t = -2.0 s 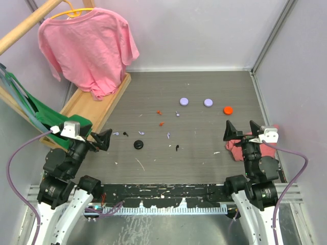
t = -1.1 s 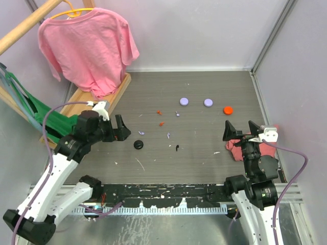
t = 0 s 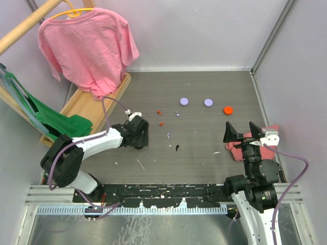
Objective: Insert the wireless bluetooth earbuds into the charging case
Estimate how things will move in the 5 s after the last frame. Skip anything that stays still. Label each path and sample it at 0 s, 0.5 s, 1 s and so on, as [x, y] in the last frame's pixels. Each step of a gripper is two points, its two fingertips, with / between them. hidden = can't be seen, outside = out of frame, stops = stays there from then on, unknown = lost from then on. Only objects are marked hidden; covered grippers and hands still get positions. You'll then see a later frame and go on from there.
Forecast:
black round charging case: [138, 144] [138, 144] hidden hidden hidden hidden hidden hidden [163, 141] [165, 138] [166, 136]
robot's left gripper: [131, 143]/[145, 143] [133, 143]/[144, 143] [134, 145]/[143, 146] [140, 140]/[148, 143] [153, 137]/[159, 144] [161, 141]/[164, 150] [163, 141]/[166, 151] [163, 140]/[166, 151] [154, 135]/[162, 151] [151, 133]/[161, 143] [161, 136]/[166, 143]
robot's right gripper: [228, 121]/[249, 121] [227, 121]/[248, 121] [222, 121]/[243, 119] [203, 121]/[220, 116] [186, 126]/[198, 123] [171, 137]/[179, 135] [162, 143]/[168, 140] [162, 146]/[164, 145] [163, 142]/[165, 141] [167, 139]/[168, 138] [167, 138]/[168, 135]

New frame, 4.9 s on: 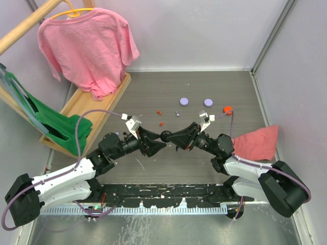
black round charging case: [166, 136] [166, 137] [164, 138] [161, 140] [160, 144] [159, 146] [159, 146] [158, 146] [161, 145] [162, 144] [163, 144]
robot's left gripper: [160, 136]/[166, 143] [164, 136]/[166, 140] [162, 138]/[163, 140] [157, 139]/[158, 142] [156, 143]/[157, 146] [157, 143]/[158, 147] [156, 144]/[157, 147] [155, 141]/[157, 149] [158, 137]/[161, 146] [157, 134]/[160, 142] [156, 130]/[160, 140]
robot's right gripper: [167, 137]/[168, 135] [168, 138]/[168, 136] [166, 141]/[166, 137] [164, 147]/[167, 132] [166, 152]/[165, 137] [162, 153]/[160, 143] [159, 151]/[158, 144] [160, 149]/[160, 144] [162, 149]/[162, 144] stops

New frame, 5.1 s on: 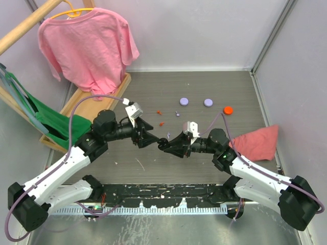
black round charging case: [163, 144] [171, 139] [177, 136] [179, 135] [179, 135] [178, 135] [178, 135] [178, 135] [178, 136] [176, 137] [173, 137]
robot's left gripper: [153, 128]/[159, 138] [129, 128]/[143, 130] [121, 131]/[133, 130] [121, 132]/[130, 130] [121, 134]/[128, 133] [124, 132]/[130, 131] [125, 133]/[131, 132] [124, 135]/[130, 133] [124, 134]/[129, 133] [125, 133]/[129, 132] [127, 134]/[130, 134]
robot's right gripper: [164, 150]/[165, 145] [170, 145]/[172, 141] [175, 142]/[178, 138] [176, 140]/[179, 135] [176, 140]/[179, 136] [176, 140]/[179, 136] [176, 140]/[179, 136] [176, 140]/[179, 136] [176, 141]/[179, 136] [175, 142]/[178, 138] [172, 144]/[174, 140]

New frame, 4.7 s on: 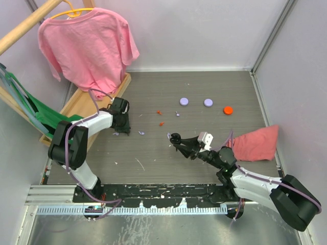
black round charging case: [175, 138] [171, 136] [167, 132] [164, 125] [164, 123] [164, 123] [165, 123] [165, 123] [172, 123] [186, 122] [193, 122]
robot's left gripper: [126, 132]/[129, 132] [131, 132]/[133, 132] [140, 122]/[142, 123] [148, 120]/[150, 121] [157, 119]/[159, 120] [161, 118]/[163, 119] [161, 119]/[163, 120] [160, 120]/[164, 123] [151, 122]/[161, 127] [158, 136]/[168, 141] [172, 141]/[180, 146]
robot's right gripper: [174, 144]/[176, 140] [170, 142]/[172, 138] [166, 137]/[168, 133] [163, 129]/[165, 125] [162, 128]/[164, 124] [162, 128]/[164, 123] [162, 128]/[165, 124] [163, 128]/[165, 124] [169, 128]/[172, 124] [183, 127]/[186, 123] [190, 126]/[194, 124]

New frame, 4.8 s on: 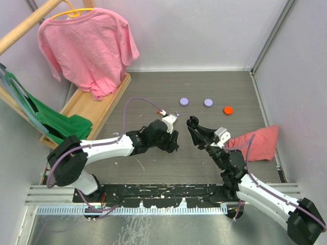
black round charging case: [193, 122] [194, 123] [195, 124] [194, 124] [192, 125] [191, 125] [191, 125] [190, 126] [187, 128] [180, 126] [174, 123]
black earbud: [177, 148] hidden hidden hidden [154, 157] [151, 156] [149, 155] [147, 153] [148, 151] hidden hidden
robot's left gripper: [169, 141]/[177, 146] [175, 143]/[182, 147] [176, 145]/[180, 147] [168, 147]/[170, 148] [149, 150]/[151, 152] [143, 144]/[151, 148] [144, 148]/[151, 150] [147, 151]/[149, 151] [147, 148]/[149, 148] [149, 132]/[151, 133] [155, 124]/[156, 125]
robot's right gripper: [189, 126]/[193, 123] [192, 127]/[196, 124] [191, 128]/[195, 125] [190, 128]/[194, 126] [188, 130]/[192, 127] [188, 129]/[192, 127] [188, 130]/[192, 127] [188, 130]/[192, 128] [184, 133]/[188, 130] [177, 132]/[180, 129] [171, 129]/[174, 125]

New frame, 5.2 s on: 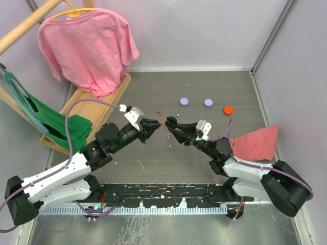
robot's left gripper: [158, 122]/[160, 123] [166, 119]/[167, 122] [168, 120]/[170, 122] [168, 122]/[170, 124] [167, 122]/[168, 125] [168, 124]/[169, 127] [168, 125]/[171, 131] [161, 124]/[167, 133] [155, 119]/[161, 125] [157, 118]/[164, 123] [160, 118]/[167, 124]

